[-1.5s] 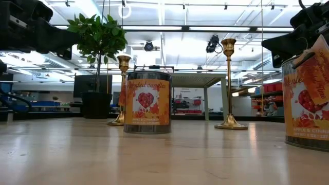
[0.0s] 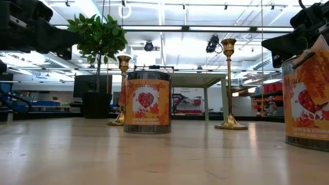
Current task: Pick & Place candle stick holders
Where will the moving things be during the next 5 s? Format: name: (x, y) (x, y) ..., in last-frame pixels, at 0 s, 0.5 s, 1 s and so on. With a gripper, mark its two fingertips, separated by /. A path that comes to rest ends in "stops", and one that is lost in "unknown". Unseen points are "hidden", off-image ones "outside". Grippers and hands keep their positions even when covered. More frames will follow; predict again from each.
robot's left gripper: (81, 38)/(79, 37) (81, 38)/(79, 36) (81, 38)/(79, 37) (81, 38)/(79, 36) (81, 38)/(79, 36) (81, 38)/(79, 36) (81, 38)/(79, 36) (81, 38)/(79, 36) (81, 38)/(79, 36) (80, 31)/(79, 29) (77, 13)/(76, 12)

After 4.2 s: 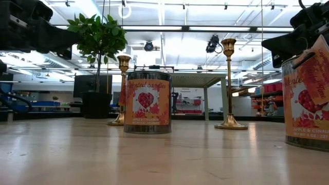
robot's left gripper: (81, 37)/(79, 36) (79, 24)/(77, 23) (77, 12)/(76, 10) (77, 5)/(75, 3) outside outside outside outside outside outside outside

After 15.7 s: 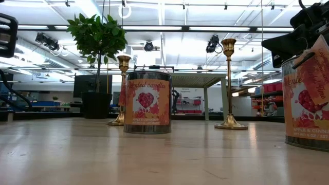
metal candle tin with tag: hidden hidden hidden hidden hidden hidden hidden hidden (11, 29) (69, 16) (123, 7)

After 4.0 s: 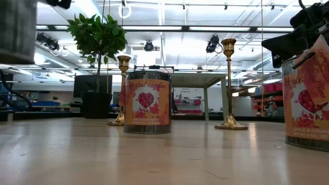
metal candle tin with tag: (11, 29) (69, 16) (123, 7) (143, 19) (143, 35) (143, 47) (147, 56) (149, 64) (148, 68) stops
robot's left gripper: outside outside outside (152, 6)/outside (144, 29)/(149, 22) (140, 32)/(148, 26) (146, 48)/(155, 44) (146, 57)/(156, 54) (144, 61)/(155, 58) stops

